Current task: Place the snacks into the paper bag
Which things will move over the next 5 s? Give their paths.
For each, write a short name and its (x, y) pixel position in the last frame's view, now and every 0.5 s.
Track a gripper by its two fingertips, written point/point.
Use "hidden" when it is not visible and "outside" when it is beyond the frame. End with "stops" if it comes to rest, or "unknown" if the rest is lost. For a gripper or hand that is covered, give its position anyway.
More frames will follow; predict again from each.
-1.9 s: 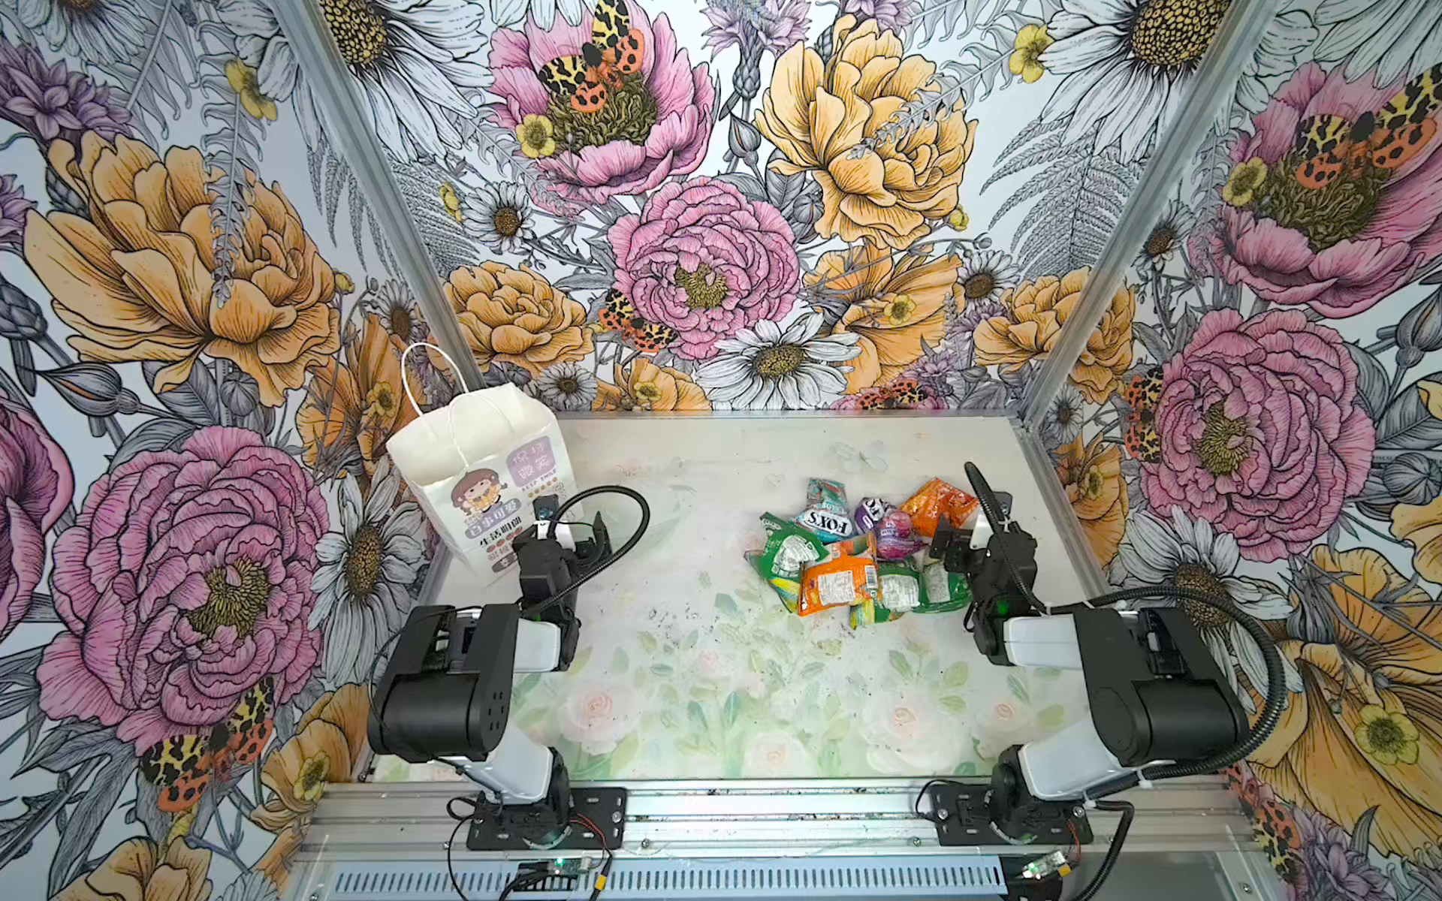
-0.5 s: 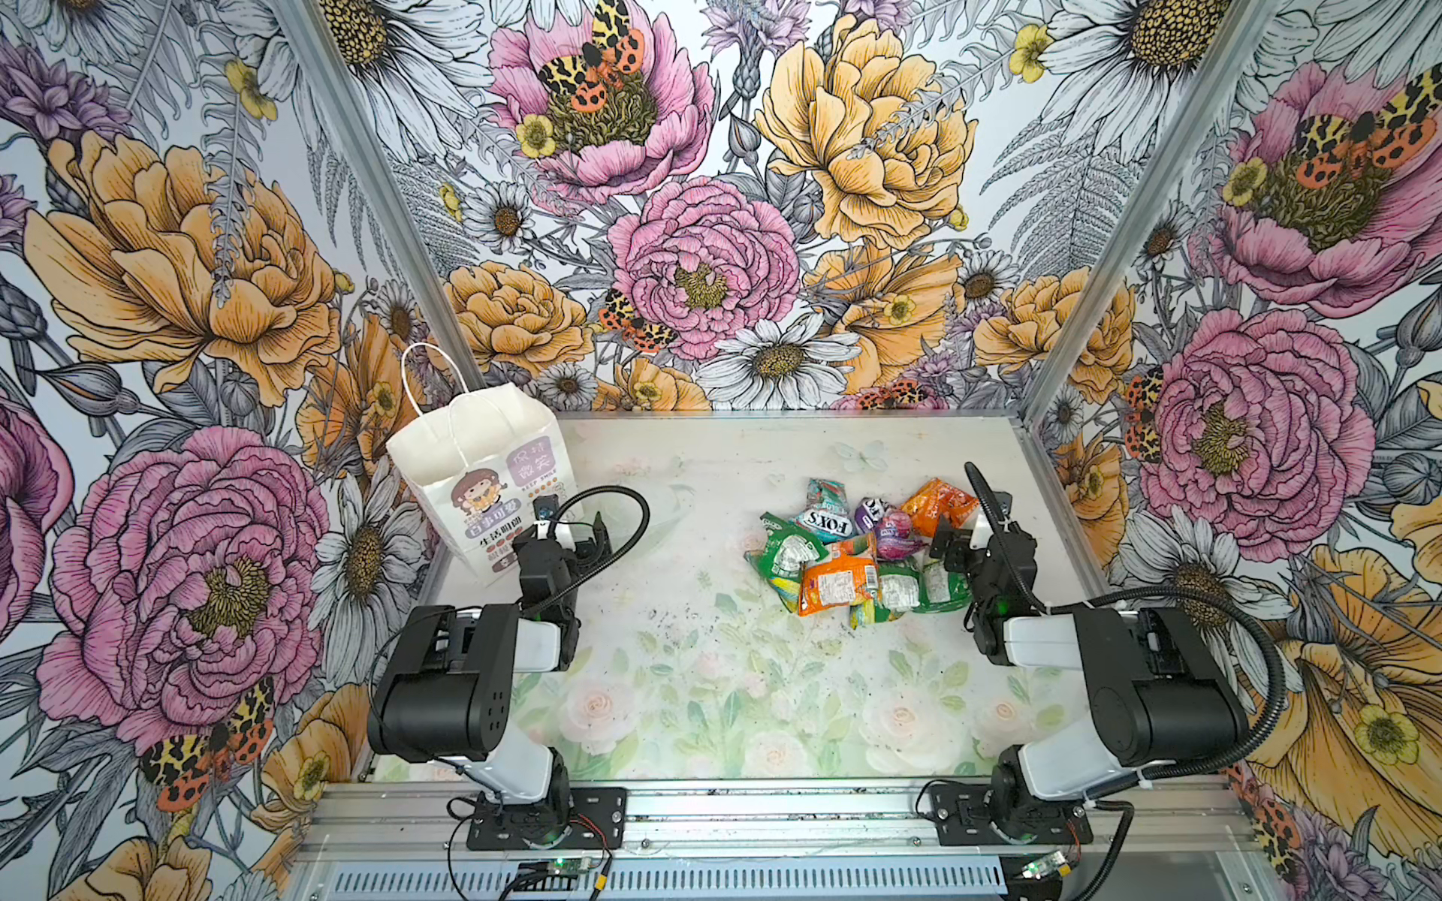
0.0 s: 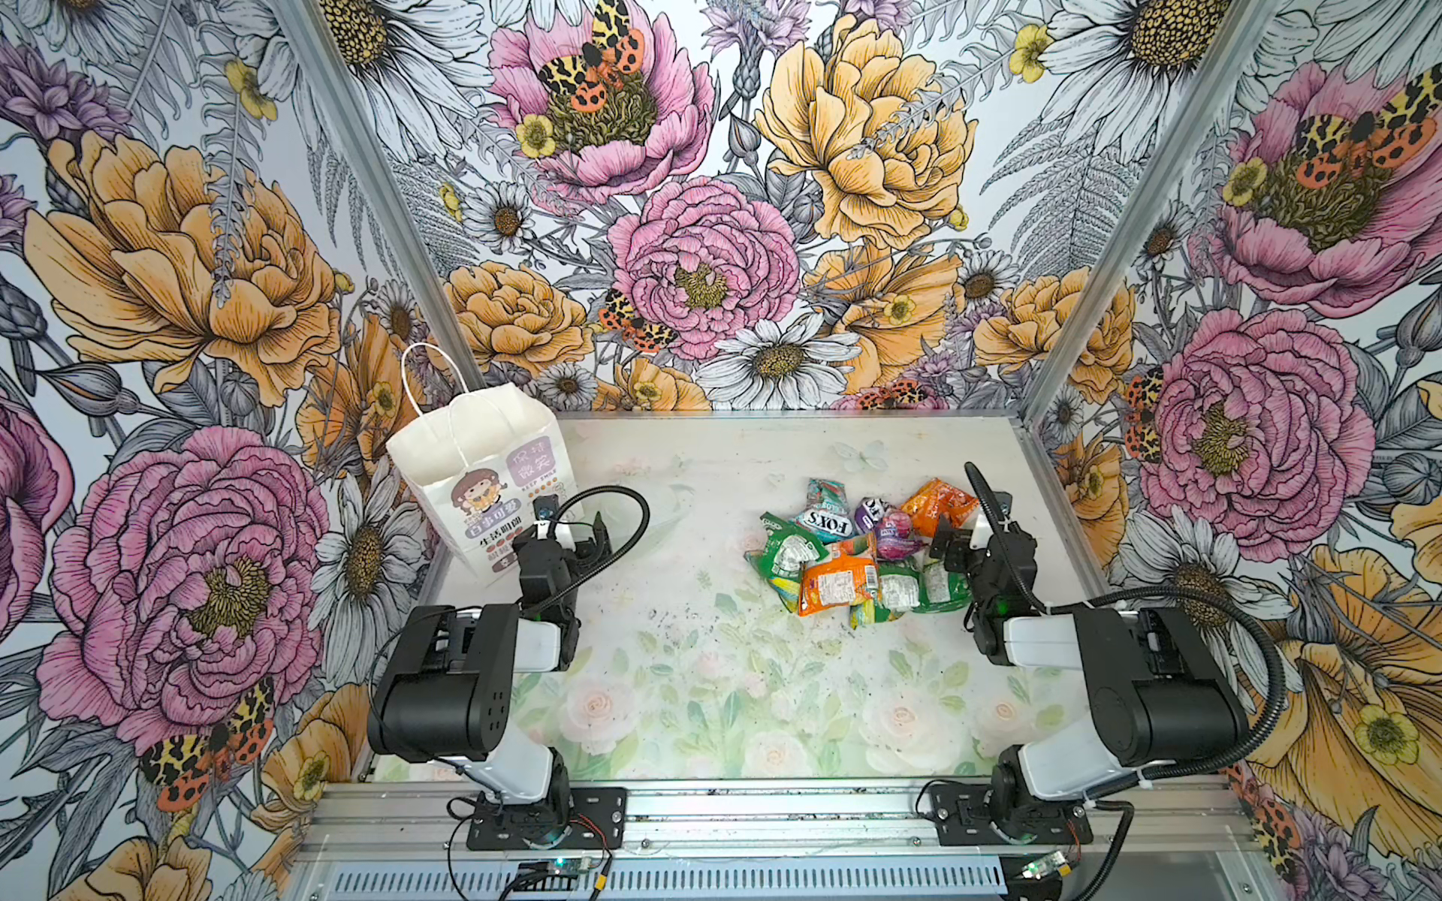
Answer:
robot's left gripper: (545, 522)/(600, 516) (545, 522)/(600, 516) (545, 522)/(600, 516) (545, 522)/(600, 516) (545, 522)/(600, 516) (545, 518)/(601, 513) (518, 490)/(580, 476) (468, 479)/(529, 443) (387, 502)/(442, 445) (354, 529)/(397, 463) (353, 517)/(393, 453)
robot's right gripper: (943, 517)/(1001, 524) (943, 517)/(1001, 524) (943, 517)/(1001, 524) (943, 517)/(1001, 524) (943, 517)/(1001, 524) (943, 518)/(1001, 525) (943, 469)/(1005, 473) (860, 463)/(918, 460) (813, 497)/(868, 487) (808, 504)/(863, 495) (797, 504)/(851, 498)

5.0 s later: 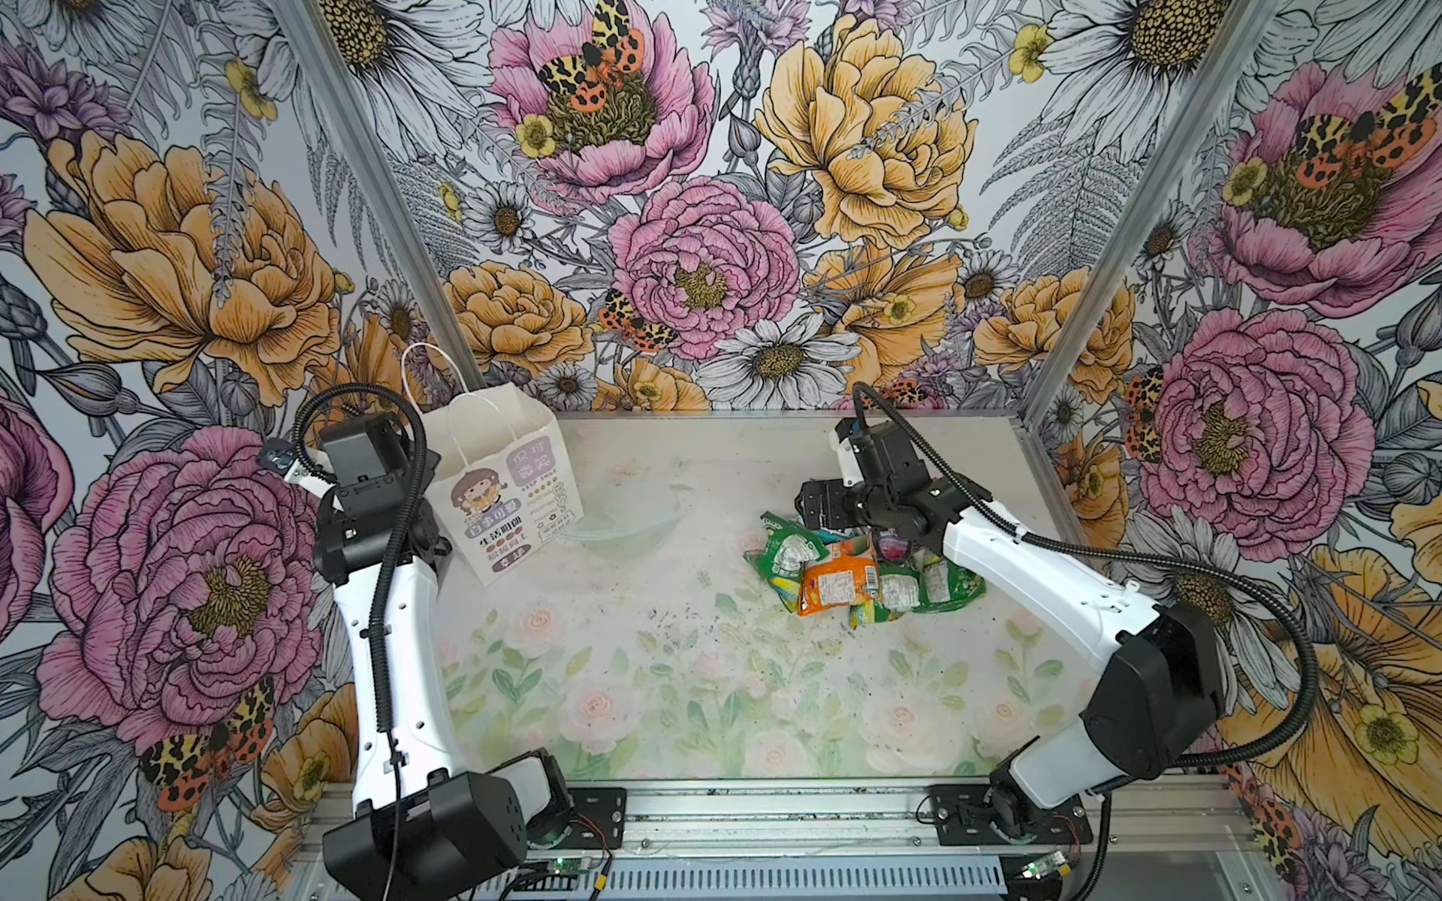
white printed paper bag: (487, 475) (487, 475) (487, 475) (487, 475) (487, 475) (487, 475) (487, 475) (489, 475) (498, 475) (516, 473) (530, 477)
robot's left gripper: (353, 517)/(393, 453) (358, 513)/(398, 454) (371, 508)/(409, 456) (379, 499)/(408, 460) (382, 494)/(403, 464) (386, 488)/(400, 468) (390, 483)/(398, 471) (398, 476)/(398, 476) (412, 474)/(412, 474) (451, 471)/(451, 471) (499, 474)/(499, 474)
robot's right gripper: (797, 504)/(851, 498) (782, 504)/(835, 499) (771, 505)/(824, 499) (768, 504)/(820, 498) (766, 506)/(818, 500) (766, 506)/(818, 500) (765, 507)/(817, 501) (764, 508)/(815, 502) (763, 509)/(814, 503) (763, 513)/(813, 506) (773, 532)/(824, 525)

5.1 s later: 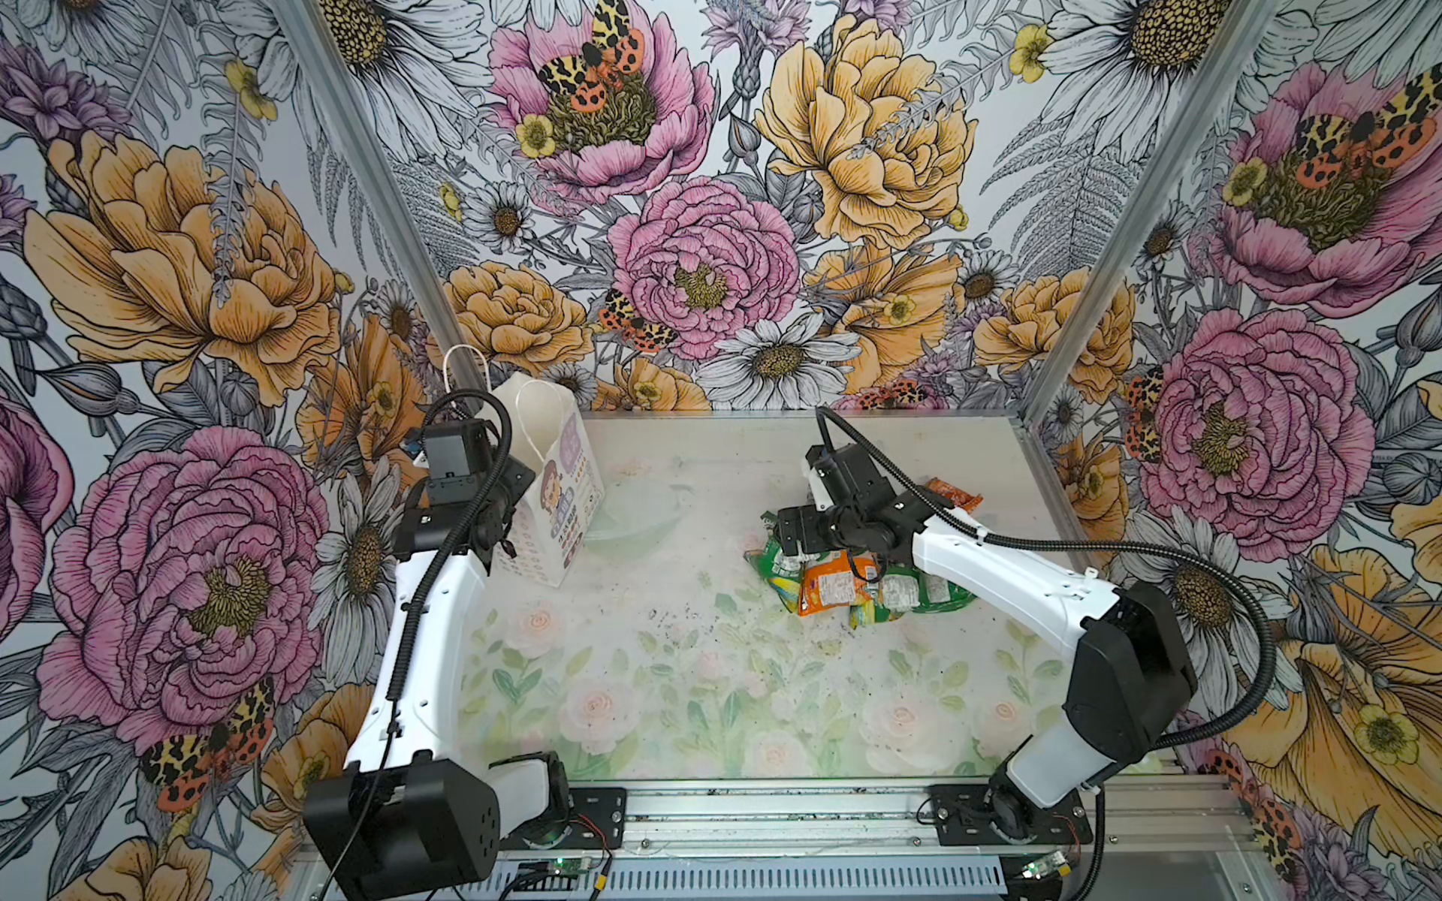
white printed paper bag: (532, 478) (563, 478) stops
robot's left gripper: (506, 476)/(506, 476) (541, 471)/(541, 471) (527, 488)/(549, 462) (449, 465)/(505, 426) (460, 444)/(524, 427) (466, 442)/(524, 427) (485, 431)/(543, 427) (484, 435)/(541, 433) (490, 438)/(541, 436) (496, 433)/(541, 432) (503, 433)/(532, 432)

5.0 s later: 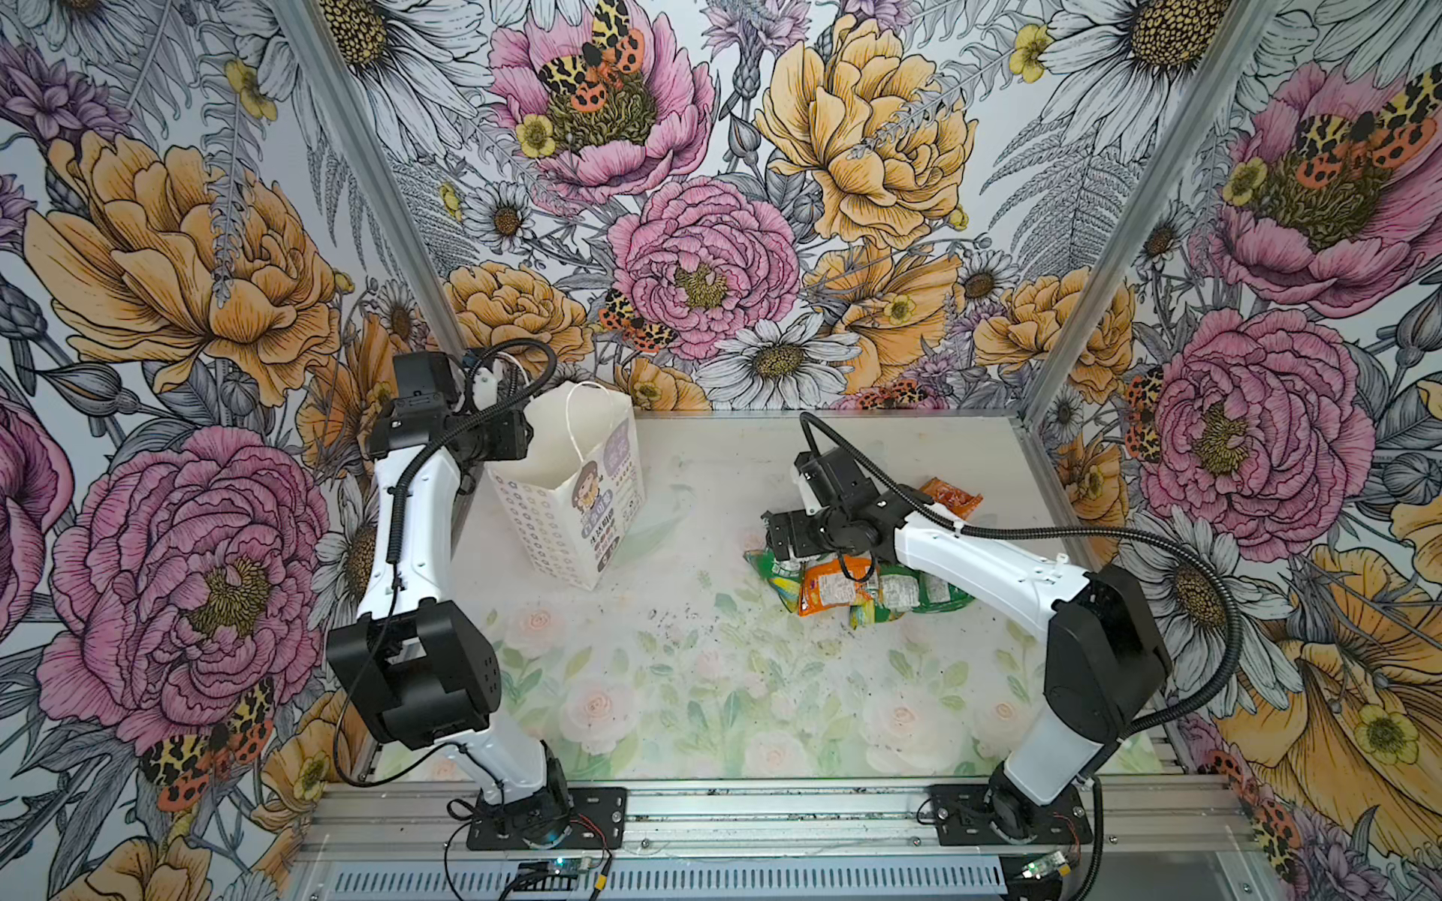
white printed paper bag: (570, 480) (570, 480) (572, 480) (574, 480) (579, 478) (604, 464) (639, 468) (671, 473) stops
robot's left gripper: (503, 433)/(532, 432) (507, 434)/(529, 433) (516, 437)/(523, 437) (520, 437)/(520, 437) (530, 439)/(530, 439) (563, 434)/(563, 434) (604, 442)/(604, 442) (626, 447)/(626, 447) stops
robot's right gripper: (769, 540)/(820, 531) (770, 542)/(822, 532) (772, 544)/(824, 534) (774, 545)/(826, 535) (778, 548)/(830, 538) (784, 541)/(837, 533) (788, 539)/(840, 537) (783, 540)/(834, 545) (785, 537)/(834, 558) (783, 545)/(832, 572) (772, 536)/(821, 563)

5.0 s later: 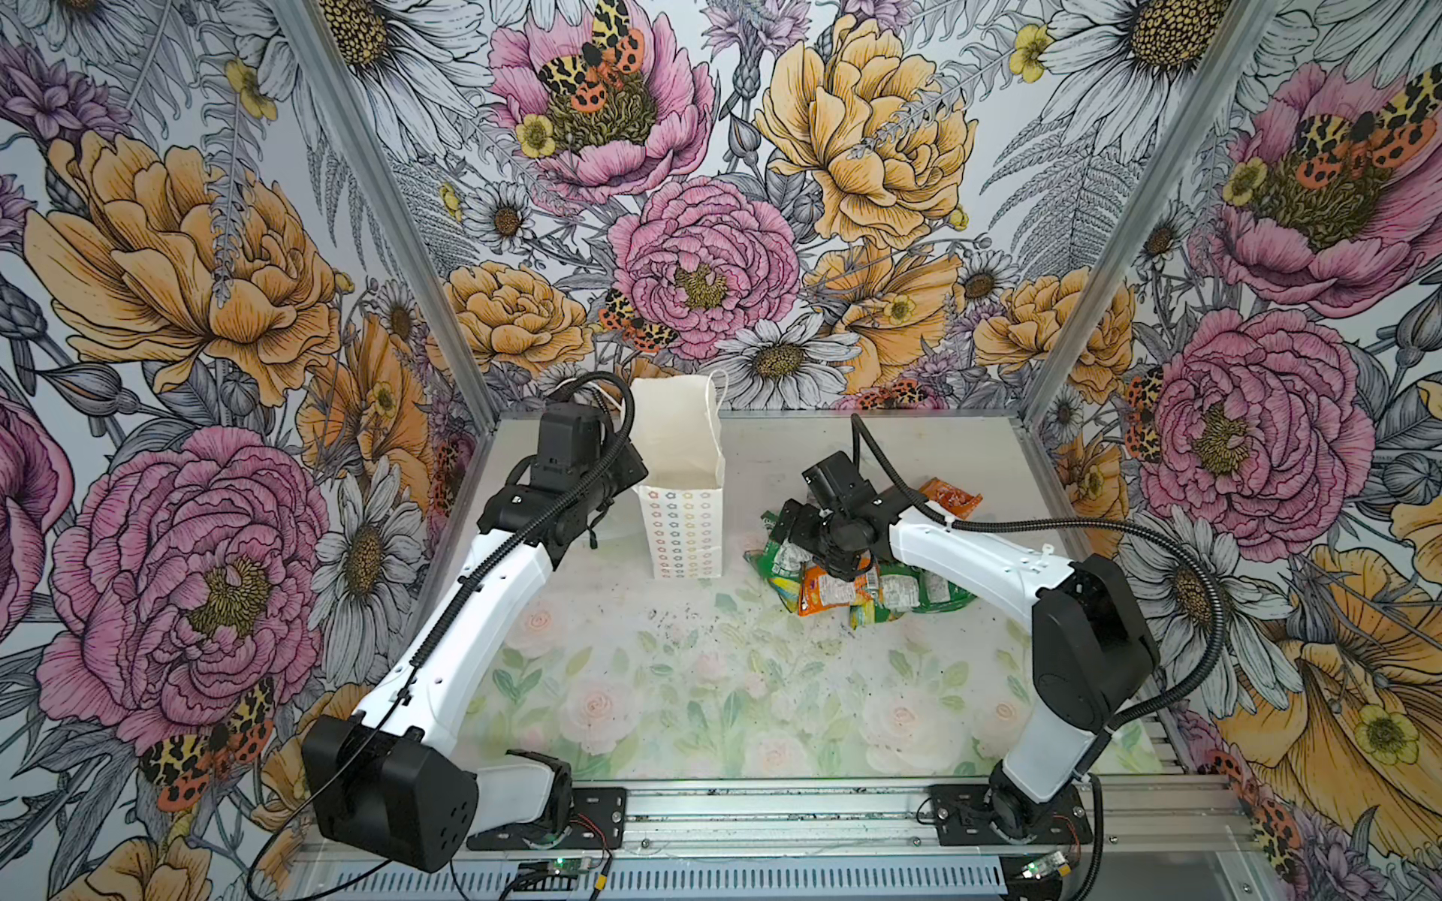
white printed paper bag: (678, 475) (681, 478) (683, 480) (685, 482) (687, 484) (687, 486) (687, 487) (689, 488) (695, 485) (702, 486) (713, 491)
green Fox's candy packet: (789, 559) (788, 559) (787, 559) (786, 558) (783, 557) (780, 555) (788, 528) (796, 488) (810, 402) (812, 322) (756, 305)
robot's left gripper: (632, 454)/(632, 454) (637, 458)/(637, 458) (640, 460)/(640, 460) (640, 460)/(640, 460) (640, 463)/(640, 463) (640, 463)/(640, 463) (641, 464)/(641, 464) (643, 466)/(643, 466) (650, 463)/(650, 463) (658, 463)/(658, 463) (673, 468)/(673, 468)
robot's right gripper: (772, 536)/(821, 563) (765, 542)/(812, 569) (759, 544)/(804, 569) (761, 549)/(800, 569) (770, 553)/(795, 564) (777, 555)/(787, 559) (787, 530)/(796, 532) (803, 496)/(811, 497) (819, 407)/(828, 407) (830, 321)/(839, 322) (763, 307)/(770, 307)

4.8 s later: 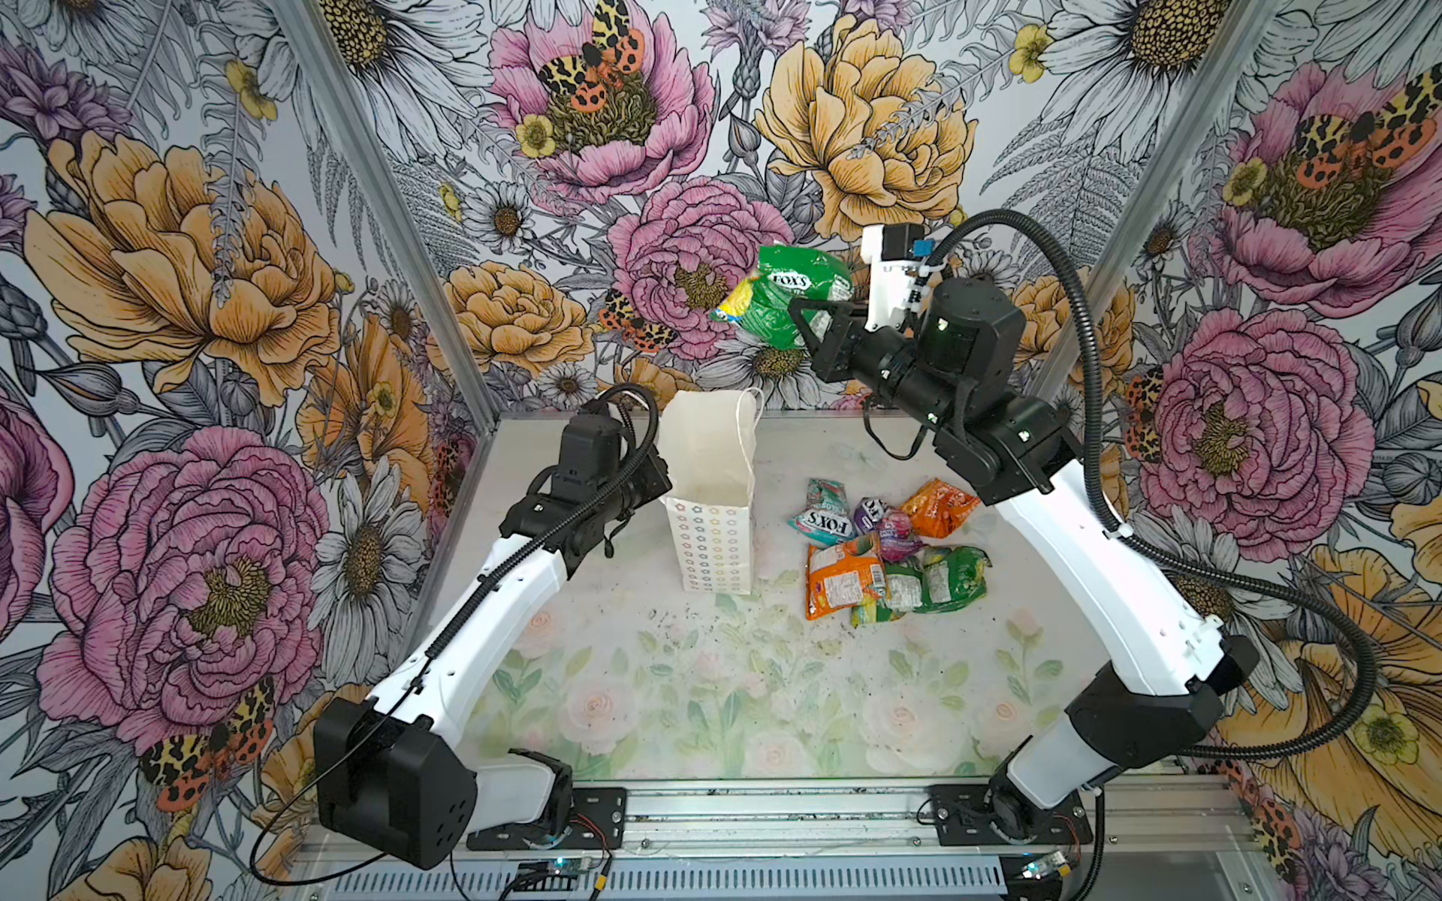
green Fox's candy packet: (782, 297) (717, 315) (699, 345) (710, 390) (719, 412) (723, 428) (725, 439) (724, 447) hidden hidden hidden
robot's right gripper: (792, 304)/(800, 304) (729, 322)/(734, 322) (709, 351)/(714, 352) (712, 396)/(717, 397) (728, 418)/(733, 419) (733, 429)/(738, 430) (740, 445)/(745, 446) (738, 449)/(745, 451) (731, 445)/(750, 450) (725, 448)/(747, 453) (721, 451)/(748, 449)

